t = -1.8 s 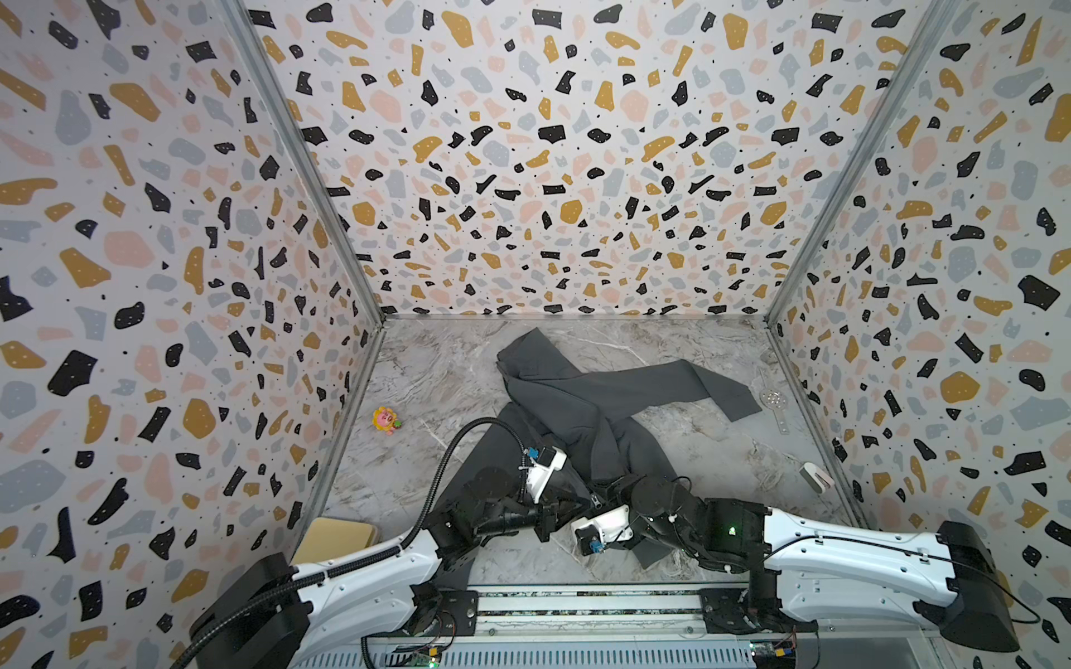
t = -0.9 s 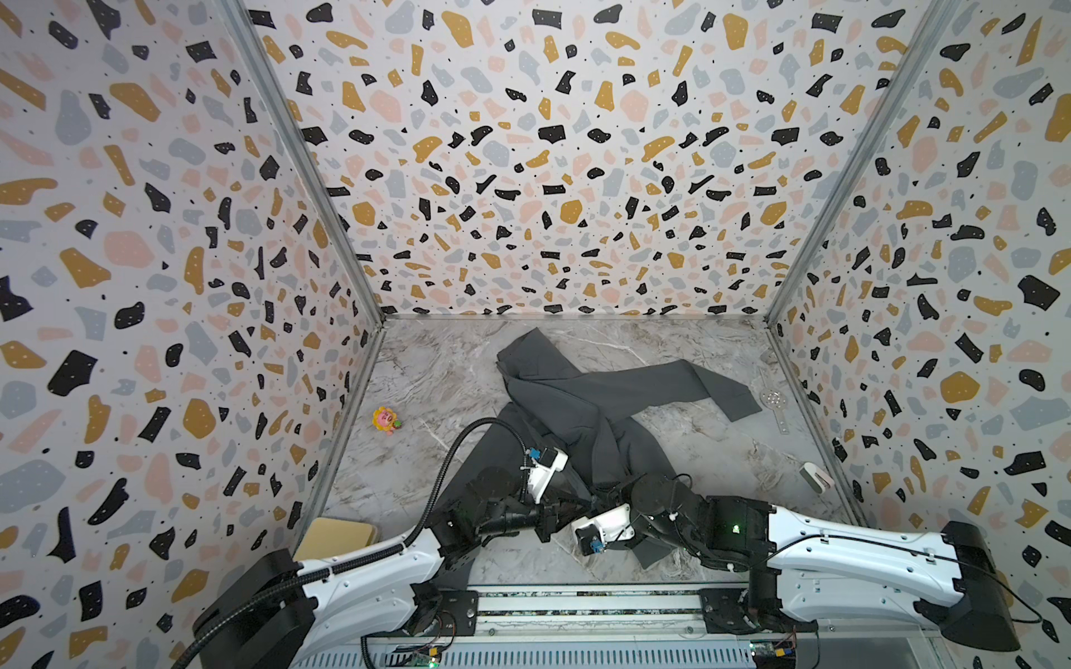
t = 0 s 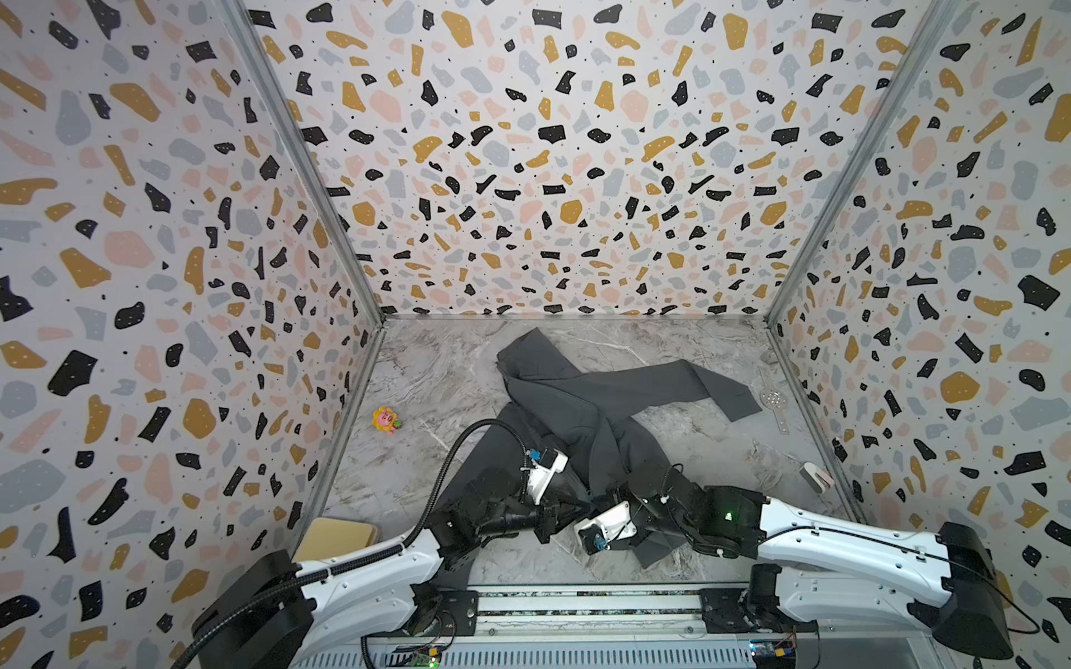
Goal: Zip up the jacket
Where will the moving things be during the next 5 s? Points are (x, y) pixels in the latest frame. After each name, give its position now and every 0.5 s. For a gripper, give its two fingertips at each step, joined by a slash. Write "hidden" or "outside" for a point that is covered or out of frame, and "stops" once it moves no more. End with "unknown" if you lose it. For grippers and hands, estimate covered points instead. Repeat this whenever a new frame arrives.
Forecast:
robot's right gripper: (594, 503)/(594, 503) (594, 498)/(594, 498) (598, 500)/(595, 487) (593, 497)/(587, 477) (593, 503)/(587, 485) (592, 504)/(586, 488) stops

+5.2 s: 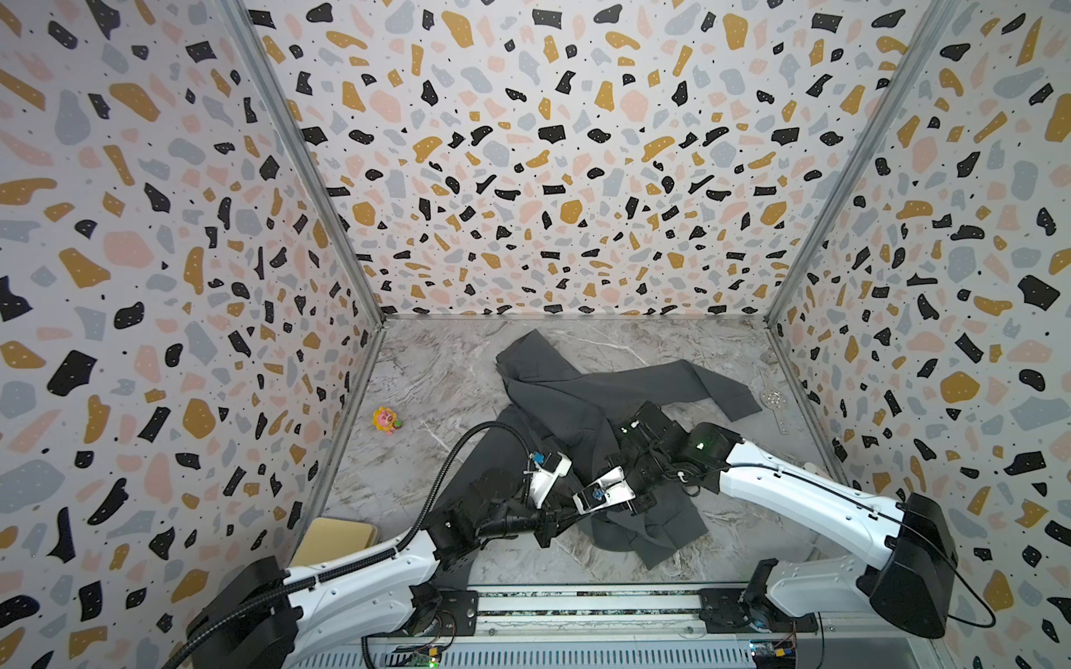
robot's left gripper: (589, 510)/(590, 510) (590, 509)/(591, 510) (590, 509)/(591, 510) (591, 510)/(591, 510) (590, 510)/(590, 510) (587, 505)/(587, 506) (576, 483)/(593, 503) (580, 491)/(594, 511) (570, 487)/(585, 501) stops
robot's right gripper: (595, 511)/(589, 497) (595, 510)/(590, 497) (596, 507)/(592, 499) (594, 508)/(592, 504) (591, 506)/(591, 505) (588, 500)/(588, 500) (586, 495)/(586, 495) (585, 491)/(585, 491) (581, 487)/(581, 487) (583, 479)/(583, 479) (581, 479)/(581, 479)

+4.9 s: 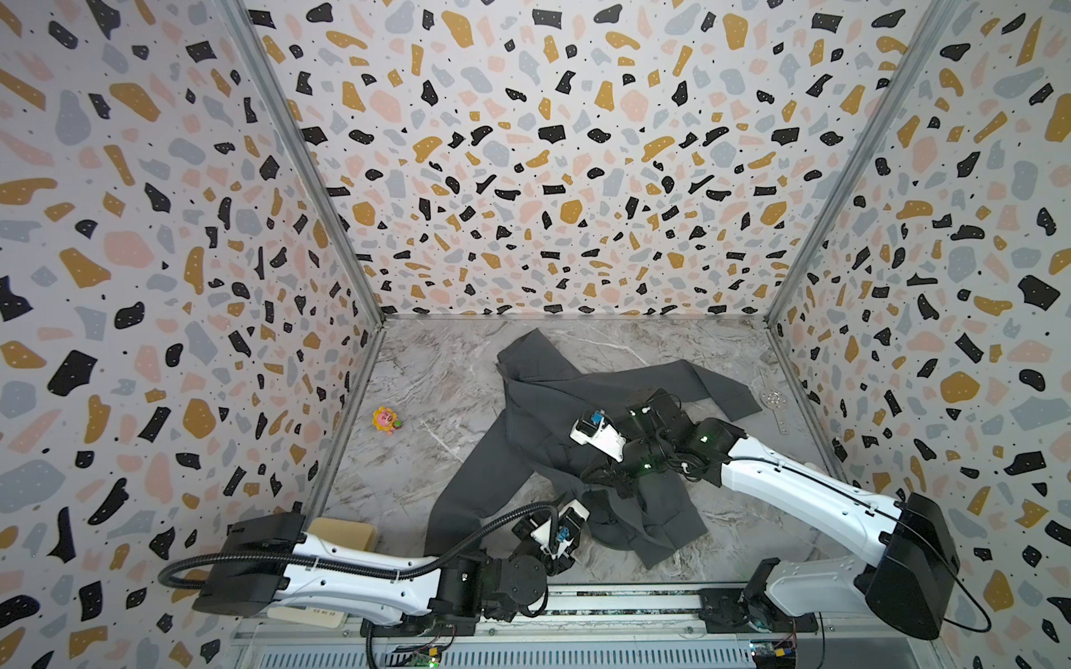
robot's left gripper: (568, 493)/(584, 508) (566, 489)/(582, 502) (568, 488)/(584, 500) (574, 485)/(582, 491) (577, 486)/(584, 492) (579, 488)/(579, 489) (565, 516)/(565, 516) (562, 514)/(562, 514) (552, 505)/(552, 505) (543, 497)/(543, 497) (534, 492)/(534, 492)
robot's right gripper: (582, 479)/(582, 479) (579, 478)/(579, 478) (577, 478)/(577, 478) (577, 479)/(577, 479) (577, 479)/(577, 479) (575, 480)/(575, 480) (553, 496)/(553, 496) (562, 431)/(562, 431) (587, 340)/(587, 340) (625, 292)/(625, 292) (646, 304)/(646, 304)

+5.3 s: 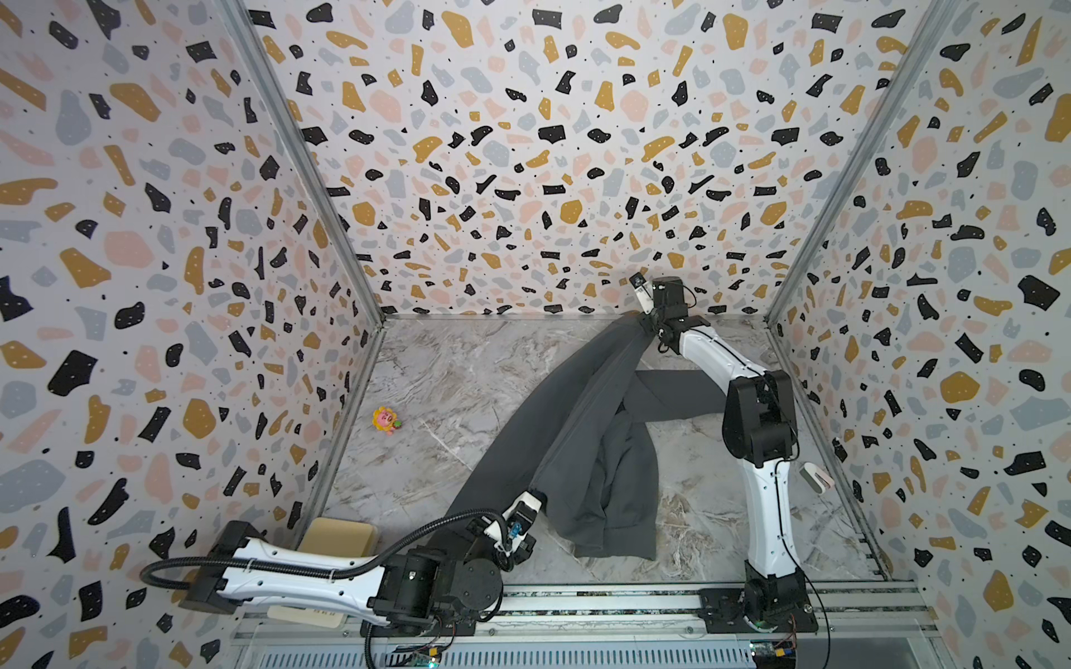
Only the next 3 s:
robot's left gripper: (530, 490)/(530, 490) (495, 468)/(546, 491) (542, 502)/(577, 542) (538, 487)/(577, 524) (407, 412)/(457, 401) (417, 420)/(461, 414) (405, 425)/(449, 415)
robot's right gripper: (657, 305)/(658, 304) (696, 302)/(729, 294) (723, 363)/(768, 365) (718, 403)/(762, 406) (705, 417)/(746, 417) (695, 424)/(734, 420) (699, 410)/(740, 410)

